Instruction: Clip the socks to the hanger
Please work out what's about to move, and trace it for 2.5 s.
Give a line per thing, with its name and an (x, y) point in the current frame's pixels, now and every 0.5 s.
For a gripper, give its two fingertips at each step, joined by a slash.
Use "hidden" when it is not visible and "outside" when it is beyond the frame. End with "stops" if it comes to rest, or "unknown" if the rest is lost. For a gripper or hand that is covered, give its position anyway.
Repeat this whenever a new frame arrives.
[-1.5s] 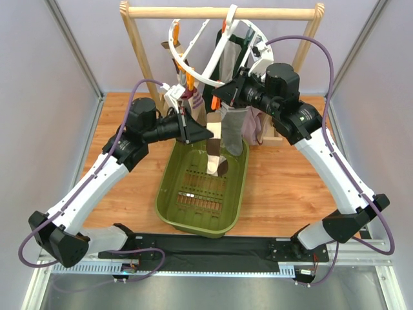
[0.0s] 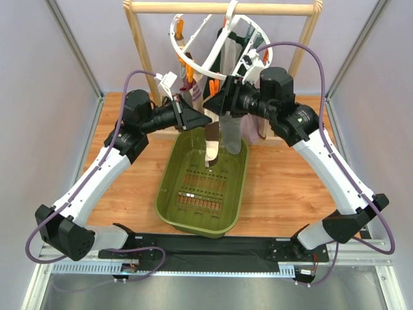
brown and cream striped sock: (212, 134) (217, 124) (219, 119) stops
robot's left gripper: (211, 119)/(211, 119) (198, 116)/(212, 114) (150, 138)/(169, 136) (140, 171)/(155, 167) (148, 181)/(160, 174) (149, 171)/(157, 164)
robot's right gripper: (205, 105)/(217, 105) (210, 109)/(230, 109) (242, 147)/(264, 146) (265, 168)/(289, 172) (265, 179)/(282, 185) (267, 172)/(278, 182)

